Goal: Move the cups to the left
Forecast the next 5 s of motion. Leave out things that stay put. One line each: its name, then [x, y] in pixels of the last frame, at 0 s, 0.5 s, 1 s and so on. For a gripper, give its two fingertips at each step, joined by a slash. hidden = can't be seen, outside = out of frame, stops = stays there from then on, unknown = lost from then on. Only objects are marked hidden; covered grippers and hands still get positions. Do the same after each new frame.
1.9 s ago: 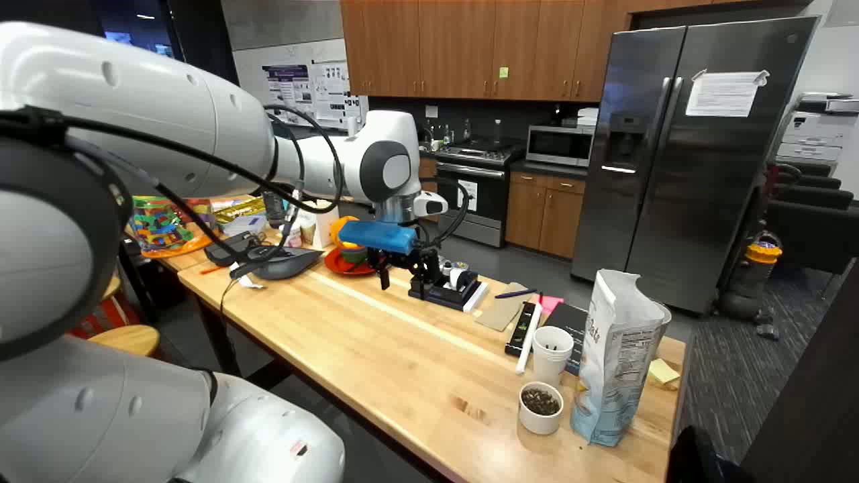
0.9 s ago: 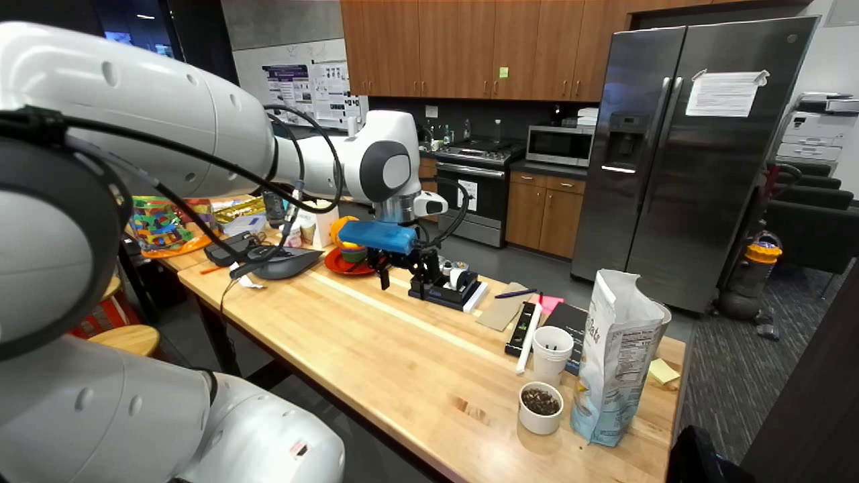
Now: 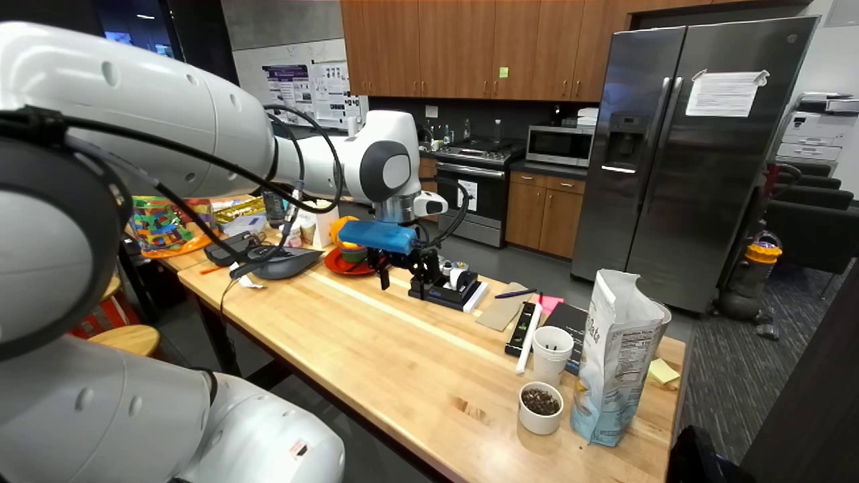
gripper: [424, 299]/[388, 290] [424, 299]/[388, 290] [424, 299]/[388, 290] [435, 299]/[399, 291] [475, 283]/[439, 276] [527, 280]/[488, 271] [562, 292]/[521, 282] [565, 310]/[525, 299] [557, 321]/[518, 309] [548, 327]/[510, 316] [546, 339]/[509, 326]

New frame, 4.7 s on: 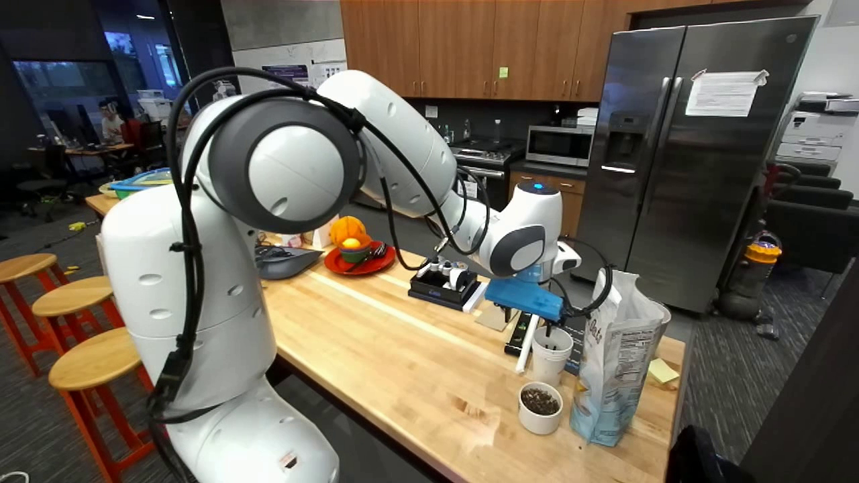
stack of white paper cups: [552, 356] [552, 356] [552, 356] [549, 356] [548, 350] [536, 330] [512, 297] [478, 274] [438, 259] [410, 252] [390, 262]
gripper: [547, 333]/[509, 321] [547, 341]/[509, 329] [553, 358]/[514, 346] [543, 361]/[525, 355] [542, 358]/[533, 355] [535, 337]/[526, 335] [513, 308]/[504, 307] [468, 273]/[459, 273] [429, 263]/[421, 265] [410, 260]/[402, 264] [378, 256]/[371, 260]

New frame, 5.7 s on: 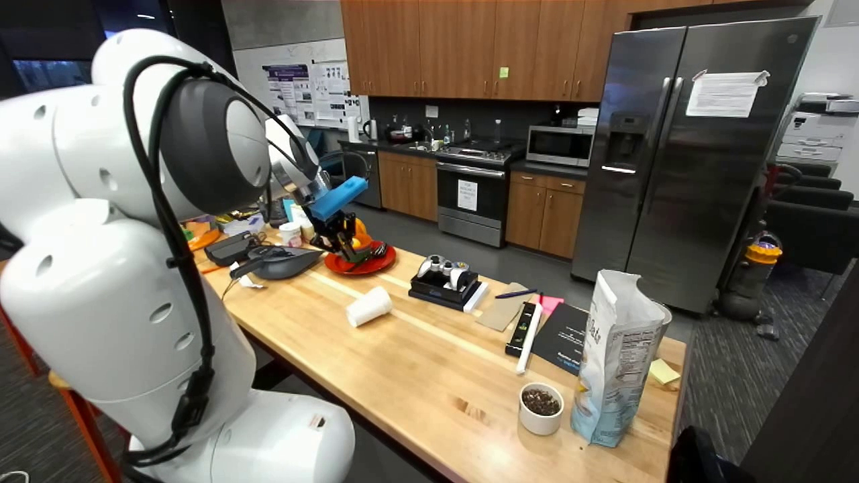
gripper: [354, 256]/[349, 260] [354, 256]/[349, 260] [354, 256]/[349, 261] [357, 255]/[345, 265] [362, 252]/[340, 271] [373, 263]/[349, 281] [383, 274]/[360, 292] [392, 281]/[369, 298] [391, 281]/[368, 298] [387, 278]/[362, 293] [387, 272]/[362, 286]

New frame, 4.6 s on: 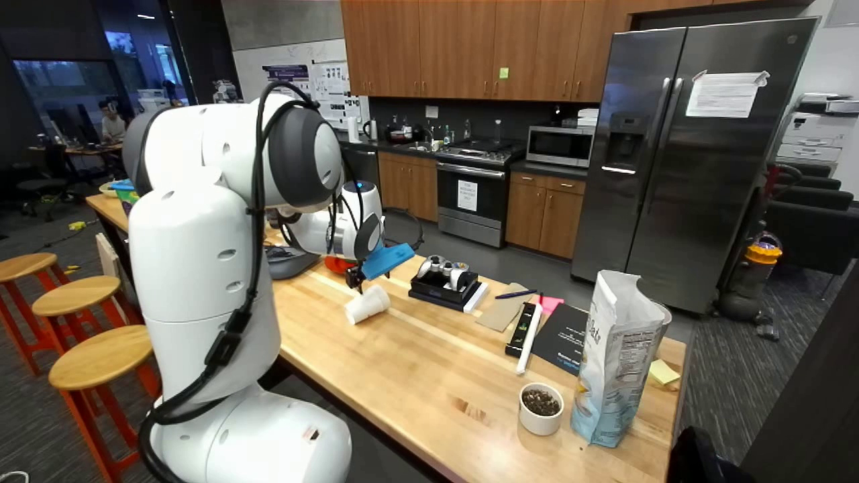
stack of white paper cups: [368, 305] [368, 305] [368, 305] [368, 305] [368, 305] [368, 305] [368, 305] [367, 305] [366, 305] [359, 309] [348, 314]
gripper: [386, 277]/[362, 291] [385, 271]/[360, 284] [390, 270]/[364, 280] [399, 275]/[373, 284] [396, 280]/[371, 288] [392, 284]/[368, 291] [387, 286]/[363, 293] [375, 286]/[357, 290] [385, 287]/[361, 294] [371, 295]/[355, 297] [363, 297]/[362, 297]

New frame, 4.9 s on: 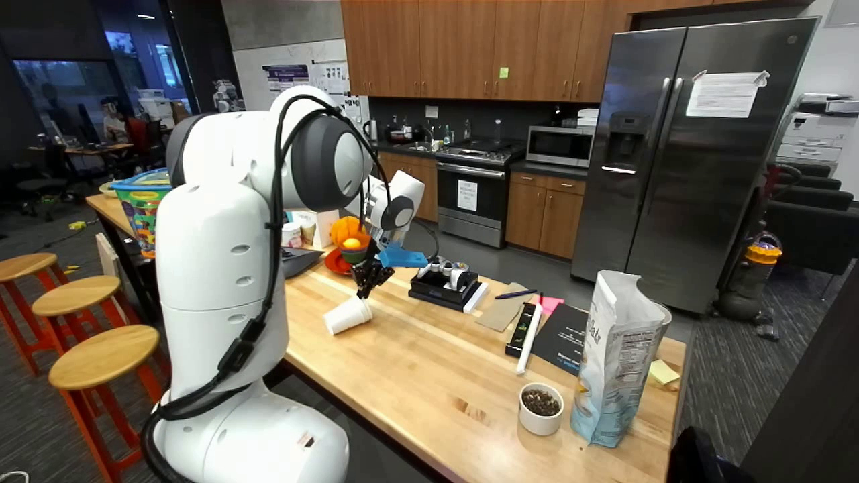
stack of white paper cups: [348, 314] [348, 314] [348, 314] [348, 314] [348, 314] [348, 314] [345, 314] [339, 318] [331, 322] [333, 320] [344, 313]
gripper: [364, 297]/[359, 298] [364, 297]/[363, 297] [380, 292]/[366, 294] [392, 283]/[366, 289] [383, 288]/[359, 294] [373, 300]/[349, 303] [354, 303]/[333, 301] [351, 306]/[332, 301] [342, 311]/[332, 308] [338, 311]/[336, 311] [343, 303]/[342, 303]

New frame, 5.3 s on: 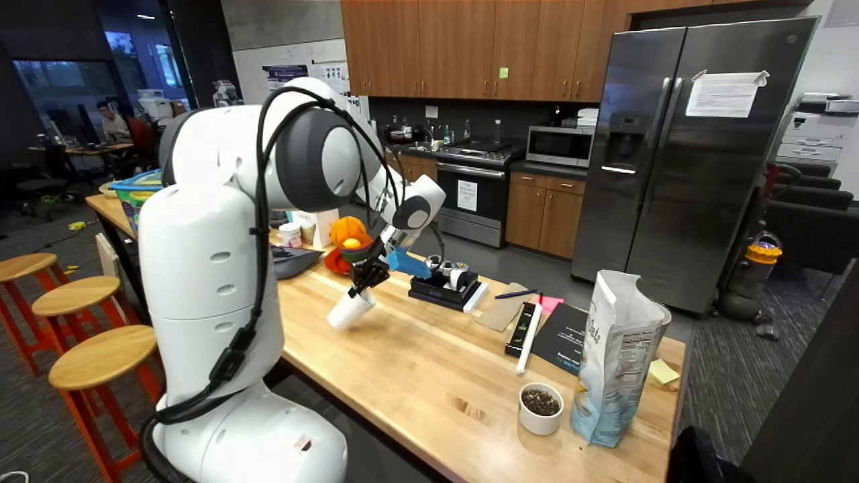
stack of white paper cups: [350, 309] [362, 294] [367, 277] [359, 263] [350, 256] [338, 252] [327, 252] [316, 252] [307, 253] [303, 258] [304, 262]
gripper: [352, 297]/[350, 297] [358, 283]/[357, 283] [361, 269]/[360, 269] [352, 256]/[351, 257] [343, 249]/[342, 250] [332, 247]/[331, 248] [321, 248]/[321, 249] [313, 248]/[313, 249] [303, 249]/[302, 250] [300, 253]/[300, 254] [301, 258]/[301, 259]

